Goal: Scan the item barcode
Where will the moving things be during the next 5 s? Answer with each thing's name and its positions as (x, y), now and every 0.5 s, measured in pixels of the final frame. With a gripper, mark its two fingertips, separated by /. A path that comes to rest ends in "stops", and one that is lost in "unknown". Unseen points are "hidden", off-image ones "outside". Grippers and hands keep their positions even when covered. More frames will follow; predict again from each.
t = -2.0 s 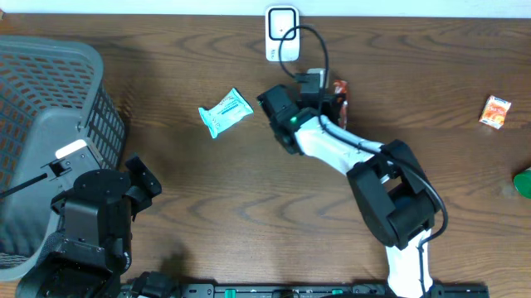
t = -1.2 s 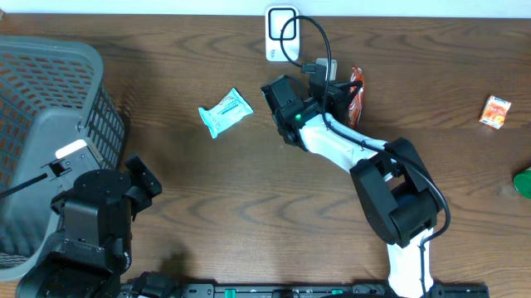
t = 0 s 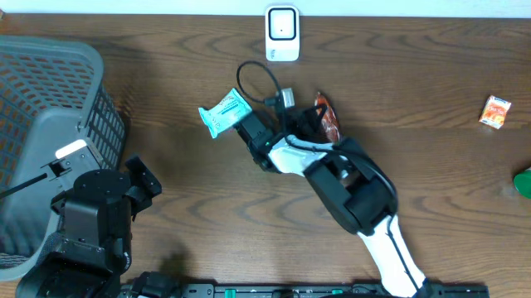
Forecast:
red snack bar: (329, 120) (335, 121) (341, 122) (343, 123) (343, 123) (343, 122) (342, 118) (315, 120) (281, 129) (289, 132) (297, 134)
robot's right gripper: (324, 106)/(324, 106) (300, 118)/(311, 114) (281, 118)/(296, 111) (310, 118)/(328, 106) (320, 111)/(341, 105) (318, 105)/(334, 102) (324, 103)/(324, 103) (296, 108)/(296, 108) (254, 124)/(254, 124) (270, 120)/(270, 120) (303, 98)/(316, 106)

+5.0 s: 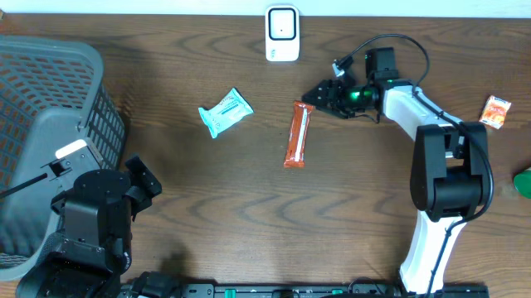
red snack bar: (298, 134) (297, 134) (297, 132) (298, 131) (300, 136) (307, 141) (319, 135) (324, 132) stops
robot's right gripper: (305, 98)/(316, 105) (300, 105)/(300, 105) (296, 117)/(296, 117) (297, 111)/(297, 111) (280, 147)/(280, 147) (291, 162)/(291, 162) (318, 166)/(318, 166) (333, 124)/(354, 128) (314, 128)/(330, 133) (319, 121)/(319, 121) (300, 128)/(300, 128)

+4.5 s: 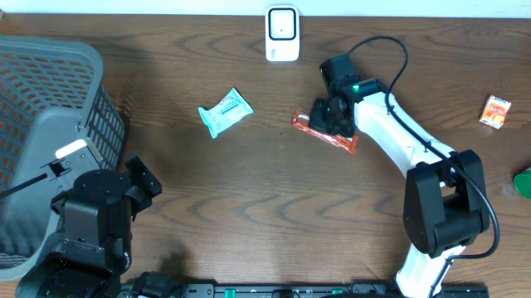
red snack bar: (324, 132) (324, 132) (326, 134) (327, 134) (327, 134) (328, 129) (330, 124) stops
robot's right gripper: (320, 125)/(320, 125) (300, 126)/(300, 126) (301, 123)/(301, 123) (309, 112)/(309, 112) (310, 124)/(310, 124) (320, 152)/(320, 152) (347, 136)/(347, 136) (328, 114)/(358, 138) (341, 118)/(345, 153) (348, 105)/(347, 132) (345, 96)/(344, 122)

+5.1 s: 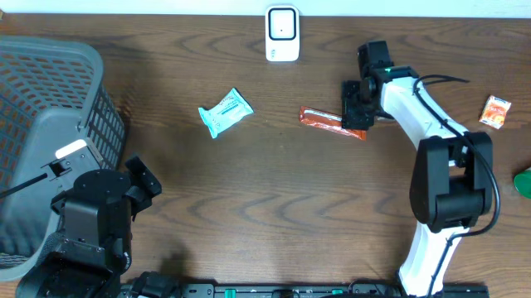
red snack bar: (332, 123) (332, 123) (329, 127) (329, 94) (314, 43) (299, 18) (290, 24) (282, 31) (283, 66) (285, 102) (285, 116)
robot's right gripper: (344, 100)/(343, 125) (344, 108)/(343, 128) (342, 129)/(342, 132) (344, 87)/(344, 87) (320, 26)/(320, 26) outside (286, 26)/(286, 25) (285, 24)/(285, 24) (277, 43)/(277, 43) (292, 108)/(292, 108) (285, 85)/(311, 105)

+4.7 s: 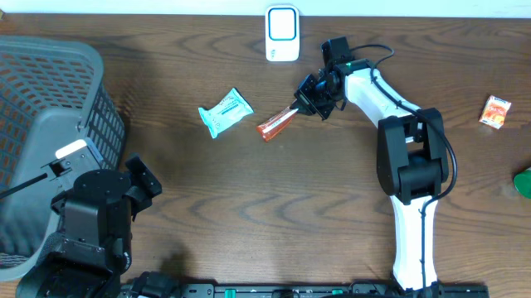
red snack bar: (285, 116) (285, 116) (285, 116) (285, 116) (285, 116) (285, 116) (285, 115) (277, 110) (249, 94) (211, 85) (206, 121)
robot's right gripper: (293, 108)/(294, 108) (278, 72)/(307, 82) (268, 66)/(300, 79) (247, 84)/(274, 87) (250, 96)/(267, 101) (261, 113)/(276, 120) (263, 116)/(278, 124) (266, 122)/(274, 127) (245, 100)/(245, 100) (200, 102)/(200, 102) (213, 141)/(214, 141)

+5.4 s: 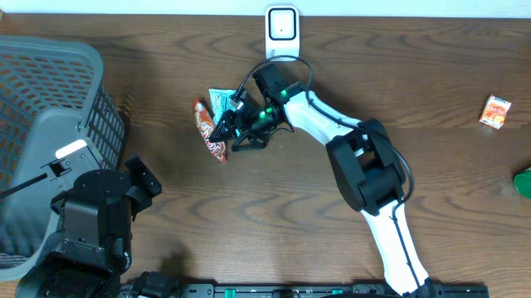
red snack bar: (209, 130) (183, 149) (183, 149) (183, 149) (180, 151) (178, 152) (178, 154) (177, 152) hidden hidden hidden
light teal wipes packet: (224, 113) (224, 113) hidden (224, 113) hidden hidden (226, 111) (228, 110) (248, 101) hidden hidden
robot's right gripper: (211, 140)/(232, 149) (198, 133)/(227, 122) (162, 138)/(184, 114) (167, 133)/(187, 115) (170, 151)/(189, 134) (172, 157)/(182, 146) (172, 162)/(184, 150) (181, 152)/(181, 152) (222, 104)/(222, 104) (257, 139)/(257, 139) (244, 156)/(260, 139)

